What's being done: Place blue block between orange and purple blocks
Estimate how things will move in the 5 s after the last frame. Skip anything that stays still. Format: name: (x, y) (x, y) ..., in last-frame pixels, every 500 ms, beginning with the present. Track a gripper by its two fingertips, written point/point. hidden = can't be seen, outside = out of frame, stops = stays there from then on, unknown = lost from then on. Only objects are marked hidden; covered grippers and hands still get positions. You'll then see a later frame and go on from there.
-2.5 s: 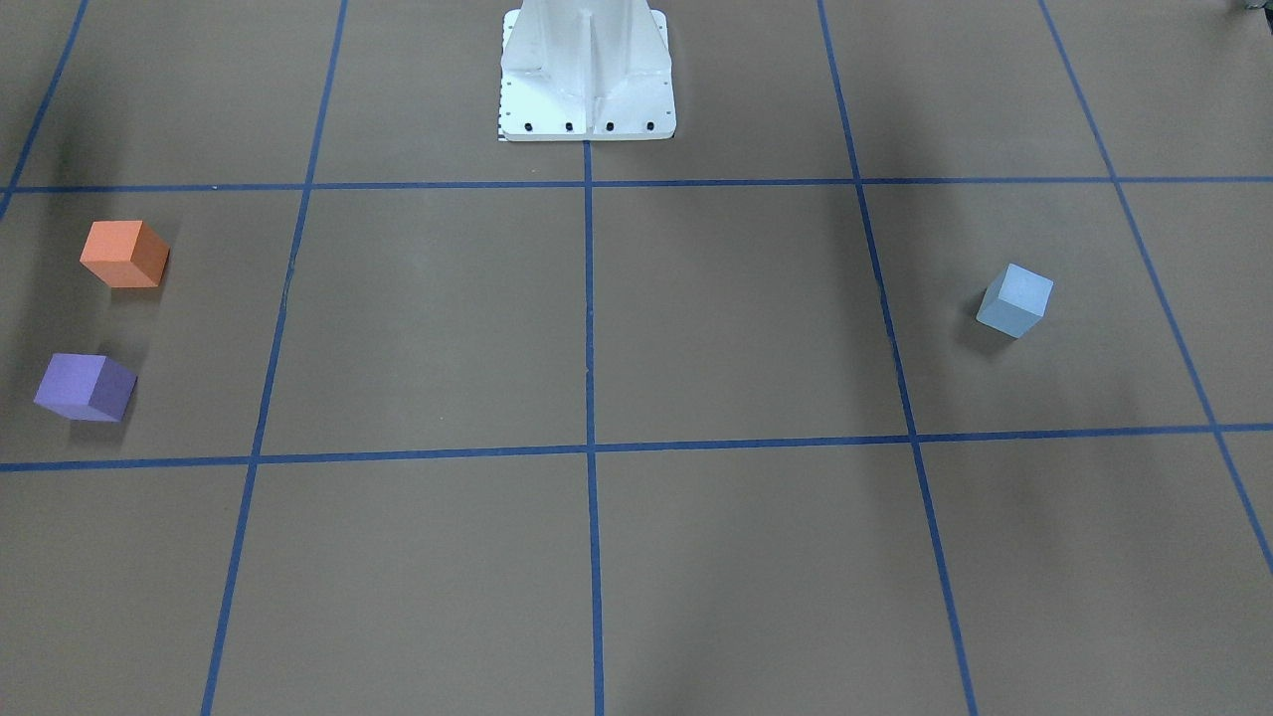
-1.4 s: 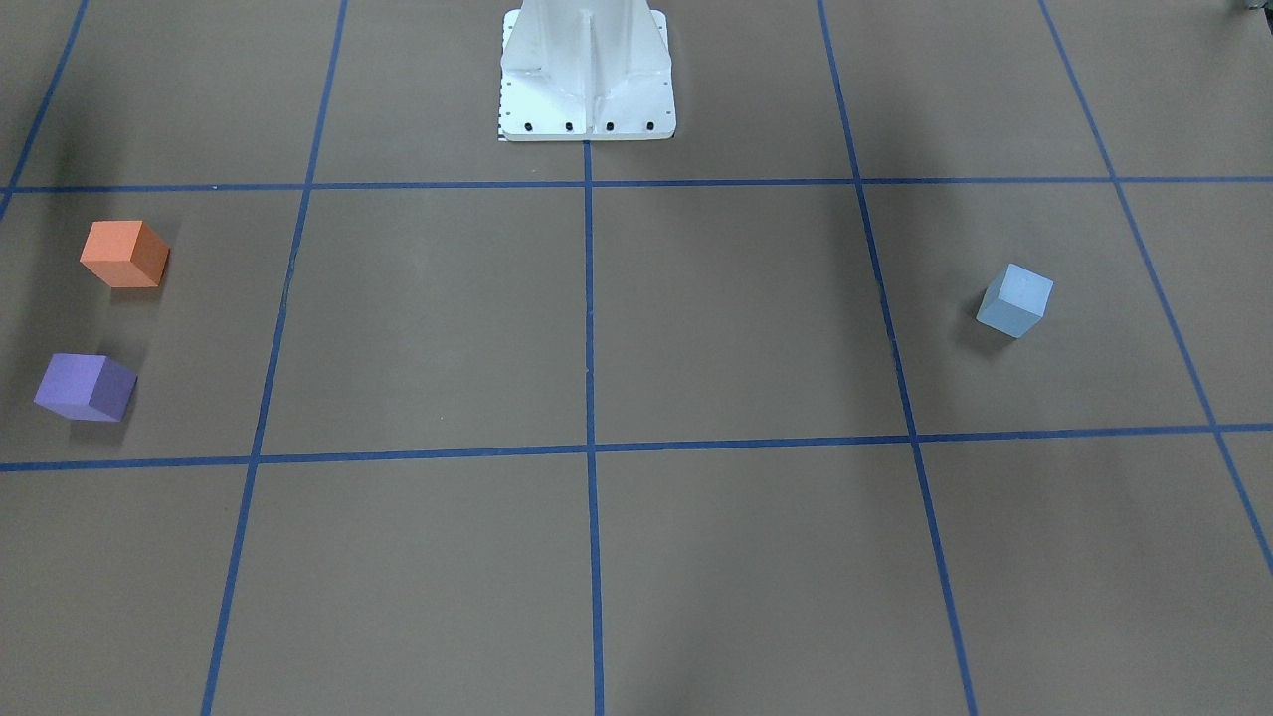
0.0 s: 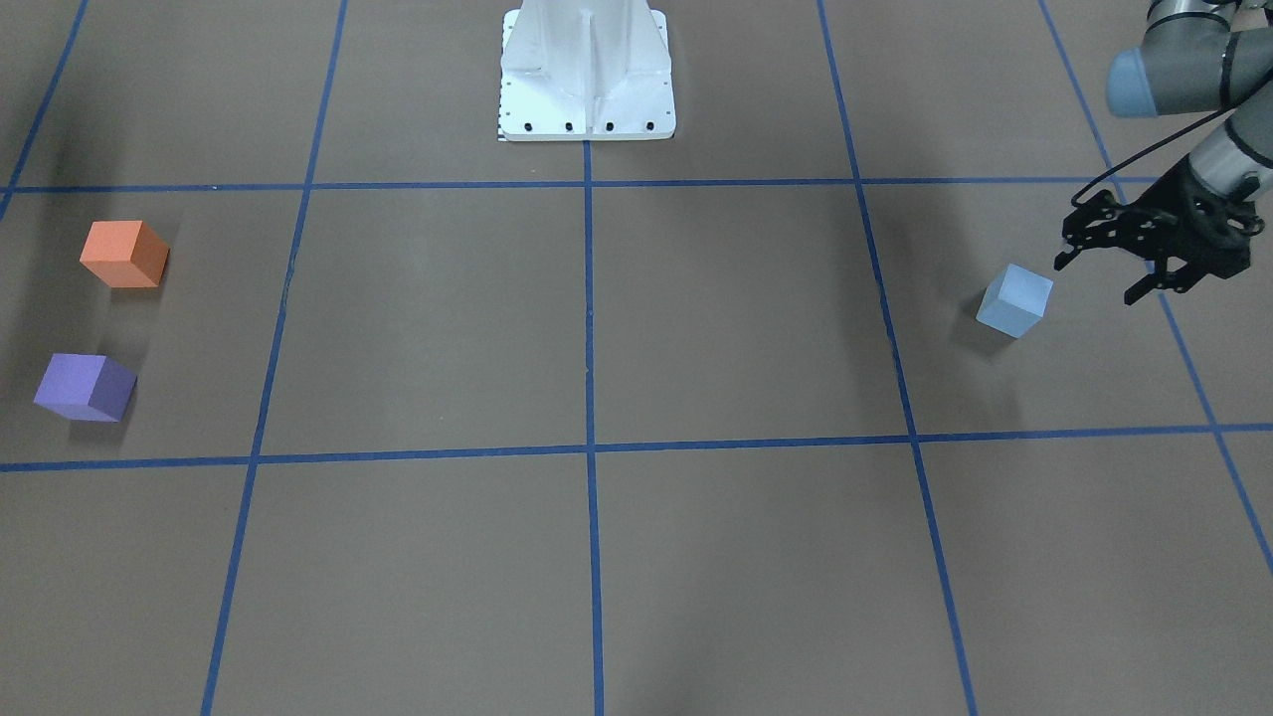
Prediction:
light blue block: (1014, 300) (1014, 300) (1014, 300) (945, 306) (868, 312) (790, 319) (706, 328) (620, 338) (589, 340) stops
robot's left gripper: (1124, 307)/(1060, 274) (1062, 316)/(998, 290) (1042, 317)/(980, 293) (1025, 319)/(984, 303) (985, 326)/(946, 310) (844, 336)/(805, 324) (661, 325)/(621, 321) (608, 338)/(566, 337) (619, 341)/(549, 336) (724, 390)/(650, 367) (1018, 465)/(941, 424)

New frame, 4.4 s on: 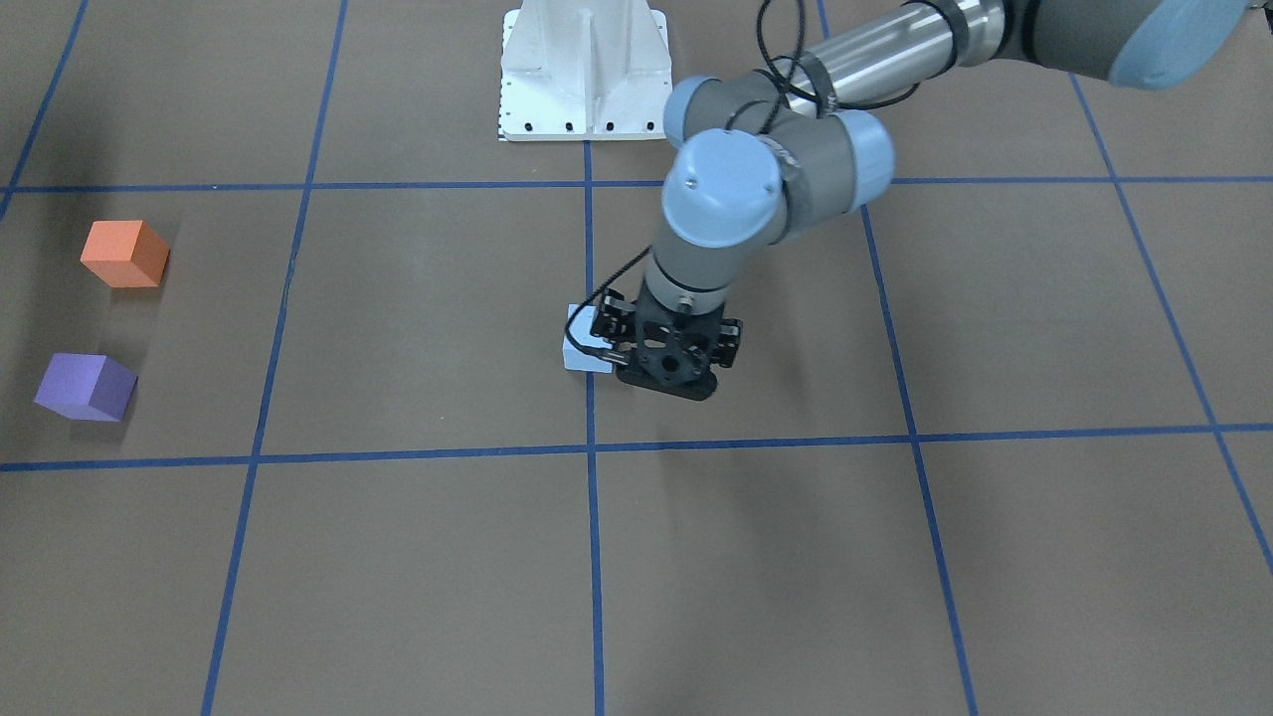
light blue block: (589, 338) (589, 338) (589, 338) (589, 338) (589, 338) (589, 338) (588, 339) (587, 340) (585, 342) (447, 338) (298, 334)
robot's left gripper: (682, 373)/(608, 354) (937, 457)/(862, 418) (1265, 439)/(1180, 401) outside outside outside stops
robot's right gripper: outside outside (242, 318)/(154, 335) (477, 299)/(396, 301) (567, 324)/(493, 320) (607, 332)/(536, 328) (617, 340)/(547, 335) (621, 346)/(553, 343) (609, 348)/(562, 347) (573, 366)/(530, 365) (372, 379)/(320, 382)

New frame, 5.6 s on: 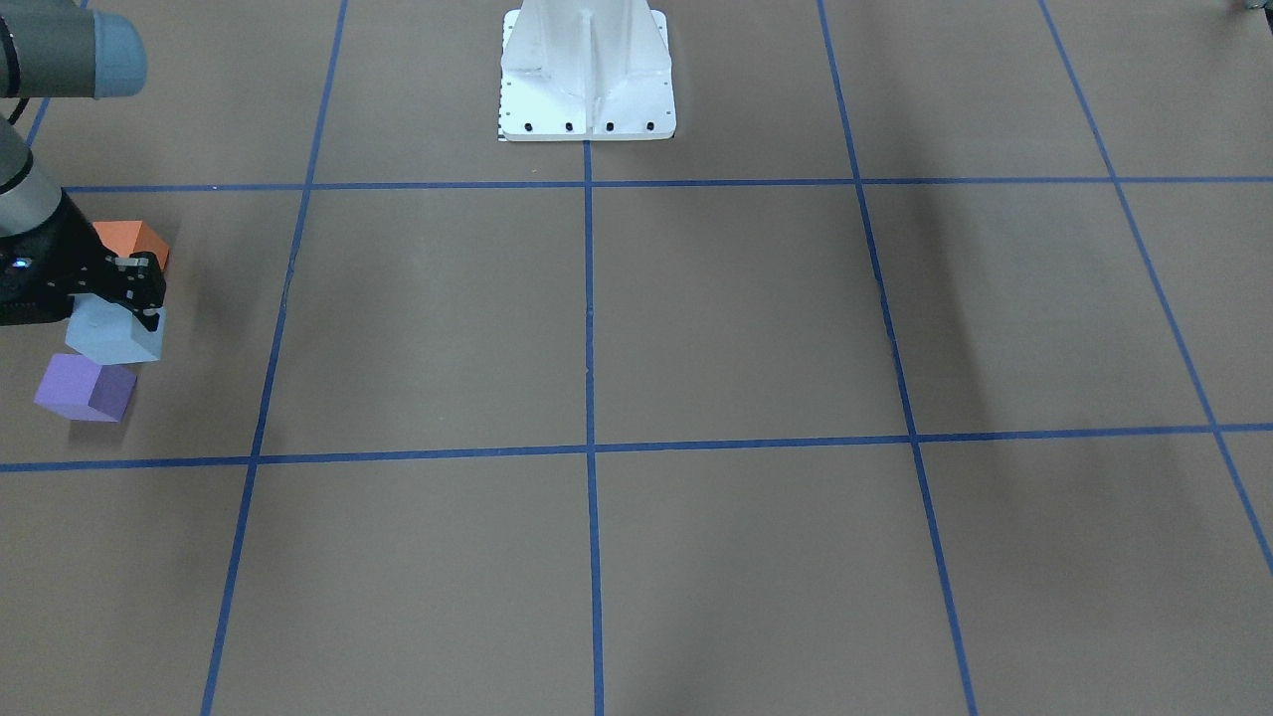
light blue block: (115, 328) (85, 316) (69, 308) (93, 313) (104, 316) stops
robot's right gripper: (154, 330)/(98, 334) (89, 301)/(37, 302) (94, 314)/(49, 315) (120, 319)/(75, 319) (133, 322)/(88, 323) (148, 322)/(78, 324) (104, 312)/(28, 319) outside outside stops

